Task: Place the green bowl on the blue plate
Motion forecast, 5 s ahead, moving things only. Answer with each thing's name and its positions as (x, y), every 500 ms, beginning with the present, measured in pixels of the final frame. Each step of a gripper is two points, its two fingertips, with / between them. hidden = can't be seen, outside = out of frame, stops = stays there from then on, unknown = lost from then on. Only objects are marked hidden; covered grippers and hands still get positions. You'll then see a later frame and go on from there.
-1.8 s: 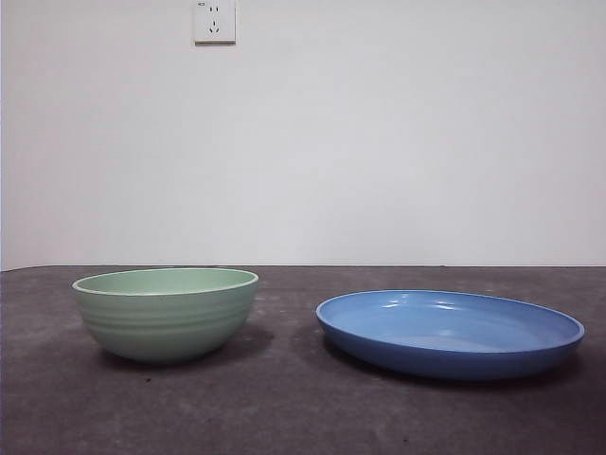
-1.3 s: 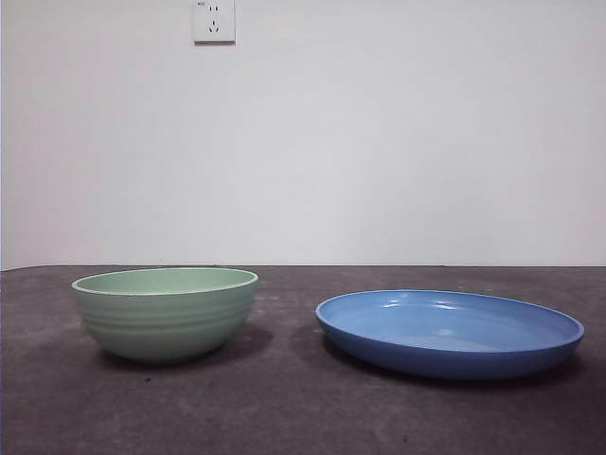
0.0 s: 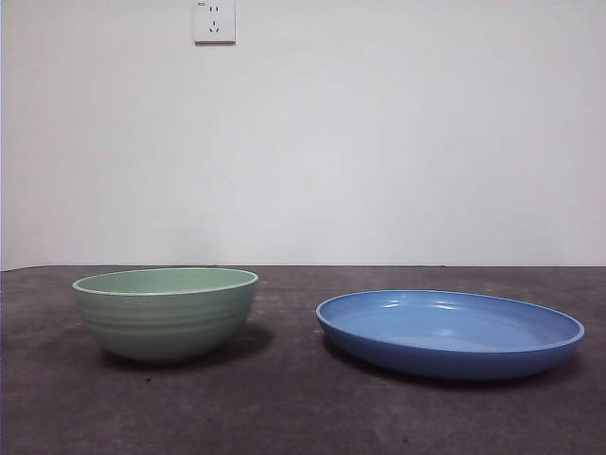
green bowl: (166, 314) (166, 314) (166, 314) (166, 314) (166, 314) (166, 314) (166, 314) (163, 312) (174, 277) (217, 208) (315, 208)
left gripper: outside outside (42, 19)/(123, 0) (33, 75)/(118, 43) (16, 174)/(108, 122) (44, 285)/(138, 243) (59, 316)/(138, 289) (78, 311)/(115, 299) (96, 271)/(110, 267) (139, 202)/(152, 197) (241, 203)/(254, 198)

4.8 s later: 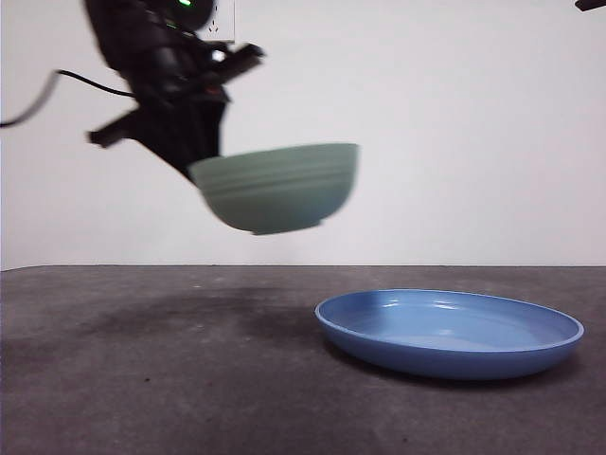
green bowl: (275, 188) (384, 242) (438, 279) (437, 300) (428, 303) stops
left gripper: (201, 188)/(214, 182) (310, 230)/(321, 226) (358, 265)/(369, 262) (356, 285)/(368, 282) (331, 296)/(412, 281) (284, 119)/(373, 76) outside outside outside outside outside
right gripper: (507, 0)/(577, 7) (507, 0)/(577, 7) (507, 0)/(577, 7) (511, 0)/(582, 11) (512, 0)/(583, 12) (515, 0)/(586, 15) (518, 0)/(589, 18) (520, 0)/(592, 20) (530, 0)/(603, 27) outside (522, 185)/(604, 233)

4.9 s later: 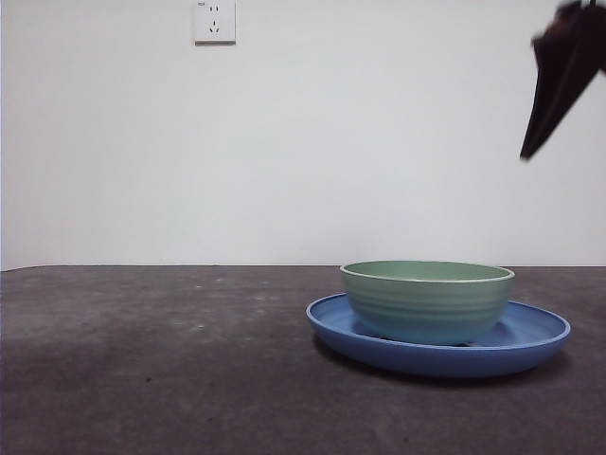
green bowl: (428, 303) (428, 303) (428, 303) (426, 298) (395, 266) (261, 265) (261, 298) stops
blue plate: (438, 334) (438, 334) (438, 334) (437, 328) (404, 295) (263, 298) (264, 328) stops
right gripper: (524, 158)/(604, 208) (519, 249)/(594, 293) (522, 311)/(557, 330) (523, 327)/(541, 329) (494, 293)/(507, 296) (368, 292)/(381, 295) (367, 323)/(379, 326) (356, 241)/(400, 273) (438, 95)/(490, 139) (492, 0)/(549, 50) outside

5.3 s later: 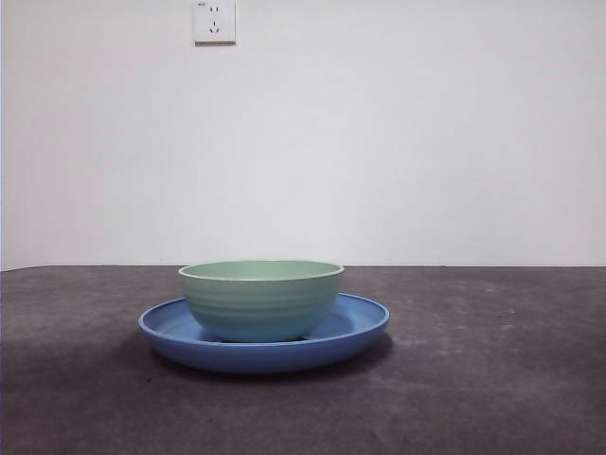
right gripper: outside (573, 14)/(583, 30) (575, 18)/(580, 27) (575, 18)/(580, 27) (575, 18)/(580, 27) (575, 18)/(580, 27) (575, 18)/(580, 27) (575, 18)/(580, 27) (574, 17)/(580, 27) (574, 13)/(580, 22) (575, 8)/(581, 17)

